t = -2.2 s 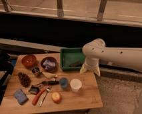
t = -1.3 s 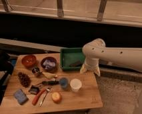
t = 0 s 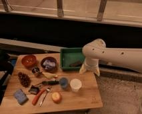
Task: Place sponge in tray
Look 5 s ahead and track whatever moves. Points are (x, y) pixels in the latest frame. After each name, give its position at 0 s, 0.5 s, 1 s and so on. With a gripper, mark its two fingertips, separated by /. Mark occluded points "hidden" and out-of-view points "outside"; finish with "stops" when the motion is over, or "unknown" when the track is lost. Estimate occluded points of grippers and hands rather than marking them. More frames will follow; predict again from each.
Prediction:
robot's right gripper: (82, 73)/(99, 75) (70, 70)/(87, 67) (50, 73)/(65, 64) (44, 76)/(59, 65) (44, 79)/(58, 67) (30, 81)/(44, 68) (20, 87)/(34, 75) (19, 88)/(34, 76) (17, 92)/(31, 79) (12, 97)/(26, 84) (7, 103)/(21, 88)

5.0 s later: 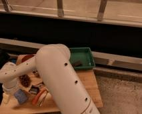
blue sponge: (21, 97) (21, 97) (21, 97) (23, 96) (22, 88) (26, 80) (30, 71) (37, 68) (48, 62) (55, 61) (60, 60)
robot's right gripper: (7, 103)/(21, 88) (12, 101)/(25, 86) (15, 101)/(27, 88) (19, 97)/(23, 91) (20, 87)/(20, 86) (27, 73)/(28, 72) (29, 70)/(30, 69) (34, 66)/(35, 66) (48, 60)/(48, 60) (59, 58)/(60, 58) (59, 58)/(60, 58)

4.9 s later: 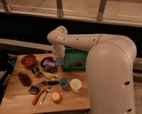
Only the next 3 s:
blue sponge: (59, 61) (64, 58) (71, 56) (70, 57) stops
robot's right gripper: (60, 58)/(61, 58) (64, 56)/(65, 56) (71, 54)/(73, 54) (70, 55)/(73, 54) (70, 55)/(73, 54) (67, 55)/(76, 54) (65, 55)/(77, 54)

